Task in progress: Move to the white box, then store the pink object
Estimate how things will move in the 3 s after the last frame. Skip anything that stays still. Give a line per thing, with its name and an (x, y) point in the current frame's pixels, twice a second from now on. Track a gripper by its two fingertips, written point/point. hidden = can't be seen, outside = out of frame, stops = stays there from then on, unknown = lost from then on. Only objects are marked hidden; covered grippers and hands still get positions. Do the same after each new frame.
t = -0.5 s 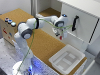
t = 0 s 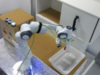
pink-red block: (65, 48) (68, 54) (70, 59) (69, 59) stops
gripper: (67, 48)/(67, 46) (69, 56)/(70, 54) (70, 59)/(71, 57) (70, 55)/(72, 50) (66, 52)/(68, 46) (64, 44)/(63, 39) (58, 37)/(56, 32)

